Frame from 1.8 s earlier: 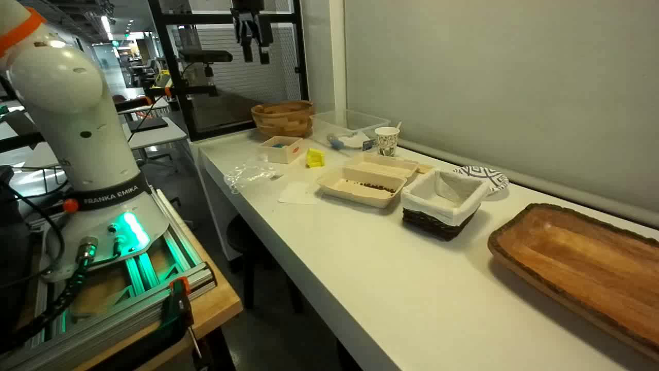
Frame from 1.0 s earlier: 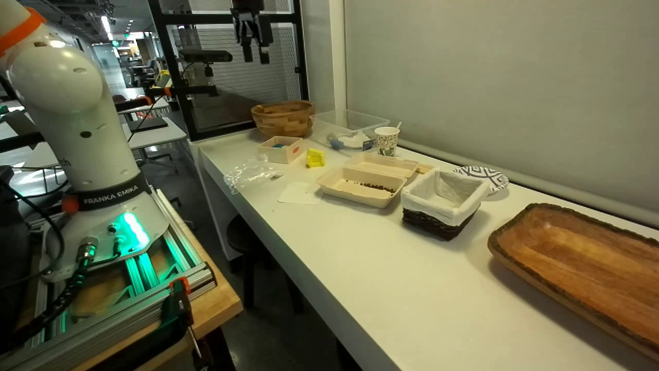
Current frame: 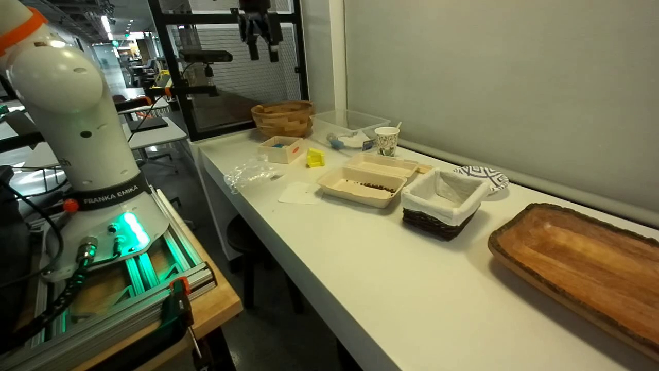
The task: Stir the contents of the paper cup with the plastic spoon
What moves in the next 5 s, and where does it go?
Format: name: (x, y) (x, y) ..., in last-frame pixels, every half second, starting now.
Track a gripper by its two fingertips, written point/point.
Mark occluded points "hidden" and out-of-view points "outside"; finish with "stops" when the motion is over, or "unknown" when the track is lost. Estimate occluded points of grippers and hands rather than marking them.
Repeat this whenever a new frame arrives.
gripper: (276, 62)/(257, 61) (318, 66)/(291, 64) (351, 70)/(321, 68) (377, 84)/(348, 82) (376, 79)/(347, 78) (379, 86)/(351, 86) (395, 101)/(371, 103) (406, 110)/(383, 114) (409, 117)/(388, 121) (406, 121)/(385, 125) (402, 124)/(385, 127)

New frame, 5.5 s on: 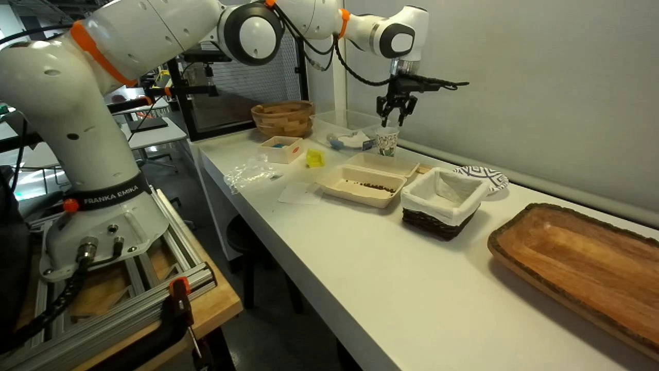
white plastic spoon: (391, 137) (391, 137) (391, 137) (391, 137) (391, 137) (391, 137) (391, 137) (391, 137) (392, 135) (389, 128) (380, 126)
gripper: (400, 126)/(384, 127) (397, 127)/(385, 128) (397, 126)/(385, 127) (402, 124)/(391, 125) (406, 126)/(395, 127) (407, 126)/(396, 128) (404, 128)/(398, 129) (401, 127)/(399, 127) (398, 124)/(397, 124) (394, 117)/(392, 117) (386, 111)/(385, 111)

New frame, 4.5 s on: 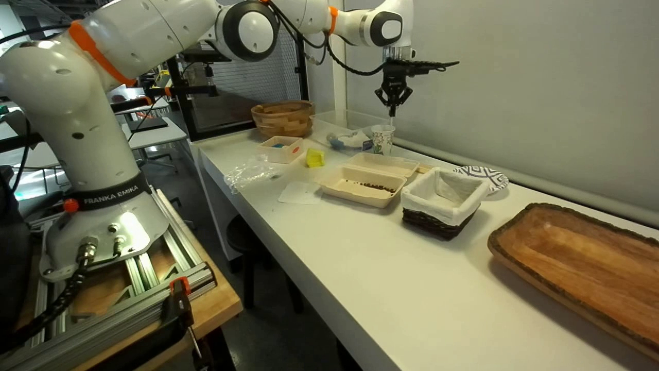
patterned paper cup: (382, 139) (376, 139) (371, 138) (378, 139) (383, 141) (380, 140) (374, 140) (367, 139) (375, 138) stops
white plastic spoon: (389, 128) (380, 126) (373, 124) (381, 126) (387, 127) (380, 129) (374, 128) (368, 127) stops
gripper: (393, 116)/(392, 116) (385, 111)/(384, 111) (377, 112)/(375, 111) (384, 113)/(383, 113) (389, 113)/(388, 113) (383, 116)/(382, 116) (372, 109)/(371, 109) (370, 113)/(369, 113) (376, 114)/(374, 114) (373, 115)/(372, 115) (370, 116)/(369, 116)

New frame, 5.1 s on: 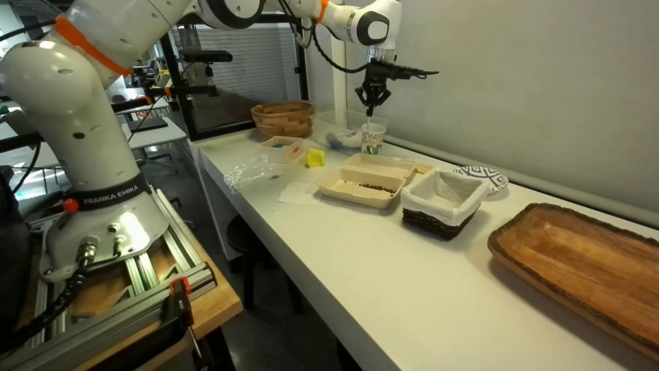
patterned paper cup: (373, 139) (373, 139) (373, 139) (386, 141) (399, 142) (412, 142) stops
white plastic spoon: (368, 129) (371, 131) (375, 132) (383, 134) (396, 133) (408, 132) (409, 130) (407, 129) (408, 129) (413, 126) (417, 125)
gripper: (370, 116)/(369, 116) (375, 119)/(374, 119) (378, 120)/(377, 120) (387, 121)/(385, 121) (396, 120)/(395, 120) (407, 117)/(406, 118) (405, 118)/(404, 118) (404, 115)/(403, 116) (406, 116)/(404, 116) (411, 112)/(410, 113) (418, 110)/(417, 111)

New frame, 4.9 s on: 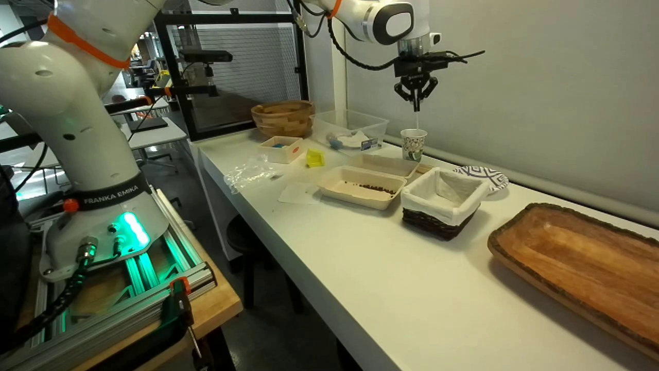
patterned paper cup: (413, 144) (412, 144) (402, 142) (410, 145) (412, 145) (408, 144) (403, 143) (398, 143) stops
white plastic spoon: (418, 125) (412, 127) (406, 130) (415, 129) (417, 127) (408, 128) (403, 129) (400, 129) stops
gripper: (418, 110)/(416, 110) (413, 113)/(412, 113) (407, 117)/(406, 117) (417, 117)/(415, 117) (419, 113)/(418, 113) (411, 113)/(409, 113) (400, 117)/(398, 117) (399, 116)/(397, 116) (401, 114)/(400, 114) stops

